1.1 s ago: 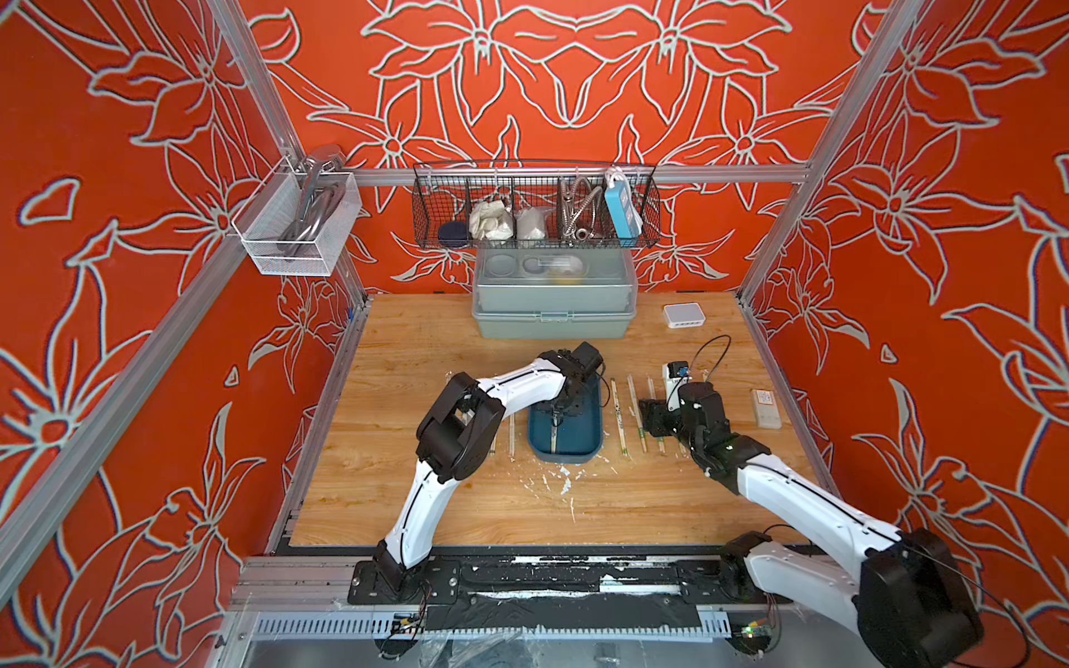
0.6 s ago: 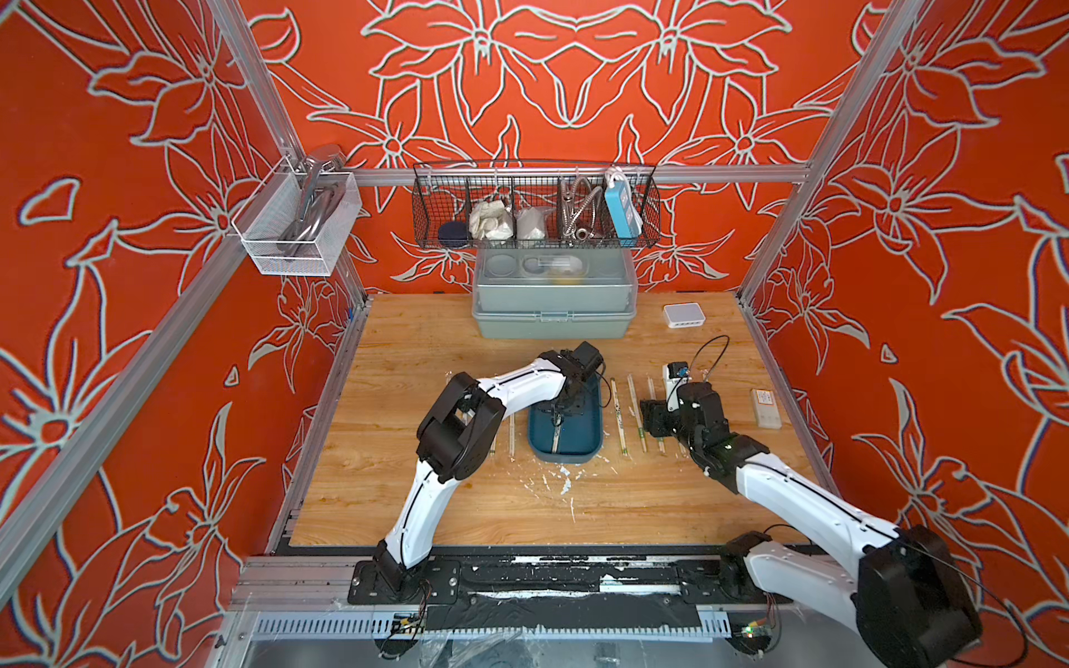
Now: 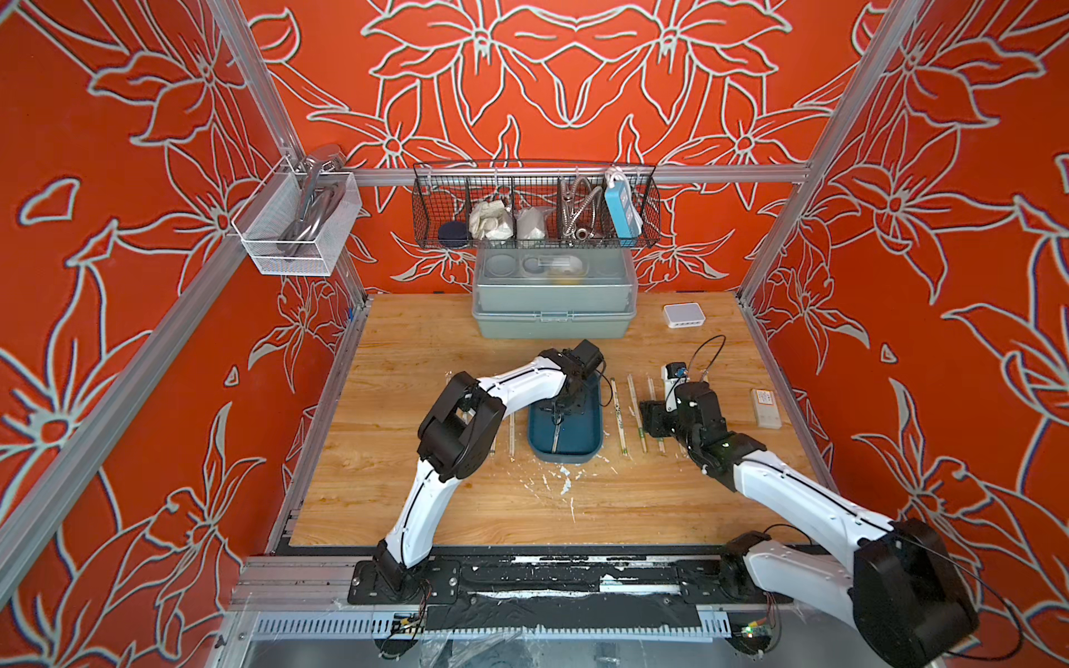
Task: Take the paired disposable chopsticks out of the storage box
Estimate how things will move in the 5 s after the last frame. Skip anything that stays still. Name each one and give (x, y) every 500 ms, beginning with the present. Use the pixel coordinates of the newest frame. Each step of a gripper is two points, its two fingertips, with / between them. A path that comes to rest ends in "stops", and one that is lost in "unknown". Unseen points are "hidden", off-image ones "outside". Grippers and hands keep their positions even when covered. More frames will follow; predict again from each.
wrapped disposable chopstick pair: (558, 417) (546, 412) (534, 407) (459, 409) (431, 409) (428, 412) (428, 412) (428, 412) (428, 412) (428, 412) hidden
robot's left gripper: (562, 407)/(564, 407) (562, 395)/(564, 396) (539, 383)/(541, 383) (460, 385)/(462, 385) (430, 390)/(432, 390) (428, 397)/(430, 397) (422, 399)/(436, 398) (417, 380)/(449, 374) (410, 399)/(452, 394) (415, 399)/(456, 398) (422, 404)/(462, 406)
robot's right gripper: (641, 404)/(668, 402) (627, 402)/(655, 397) (604, 411)/(627, 397) (582, 434)/(601, 412) (578, 437)/(597, 414) (577, 437)/(597, 413) (577, 436)/(598, 413) (596, 408)/(632, 390) (686, 376)/(734, 379) (693, 388)/(736, 391) (690, 389)/(735, 392)

